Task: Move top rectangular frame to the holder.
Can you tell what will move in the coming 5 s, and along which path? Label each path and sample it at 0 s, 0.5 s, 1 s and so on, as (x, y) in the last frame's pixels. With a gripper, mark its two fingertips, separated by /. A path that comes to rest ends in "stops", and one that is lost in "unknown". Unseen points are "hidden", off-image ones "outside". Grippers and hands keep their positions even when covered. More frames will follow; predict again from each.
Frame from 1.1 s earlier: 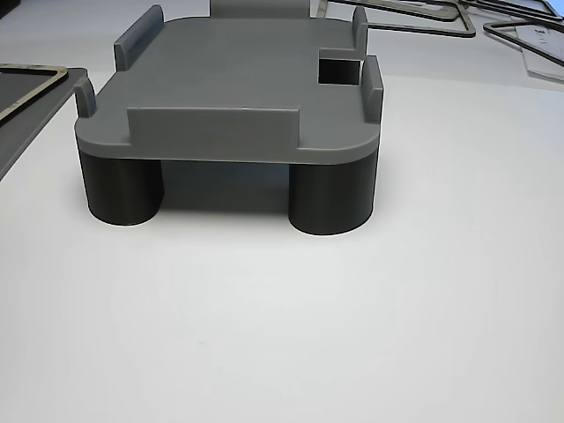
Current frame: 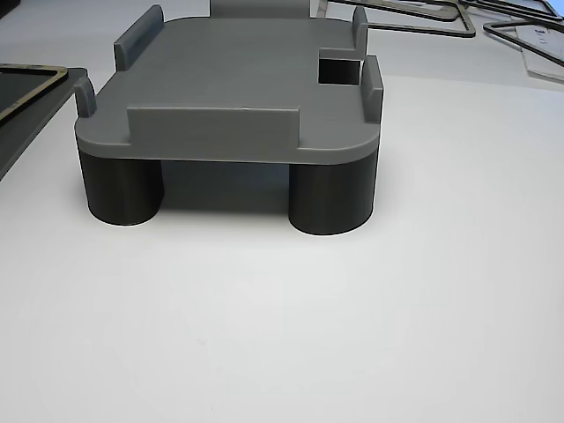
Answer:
black rectangular frame with tan adhesive backing: (2, 99) (2, 99) (2, 99) (2, 99) (2, 99) (2, 99) (4, 75) (6, 51) (7, 37) hidden (211, 1)

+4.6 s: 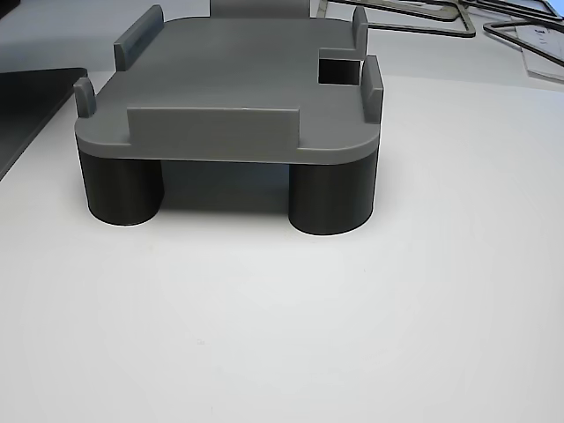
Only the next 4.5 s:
black rectangular frame with tan adhesive backing: hidden (211, 1) (240, 7) (254, 18) (242, 30) (247, 37) (242, 41) (241, 55) (241, 61) (241, 61)
black robot gripper: outside (131, 10)/(152, 4) (124, 37)/(147, 32) (114, 63)/(139, 56) (104, 73)/(130, 67) (111, 81)/(136, 73) (107, 86)/(130, 79) (104, 35)/(141, 23) outside outside

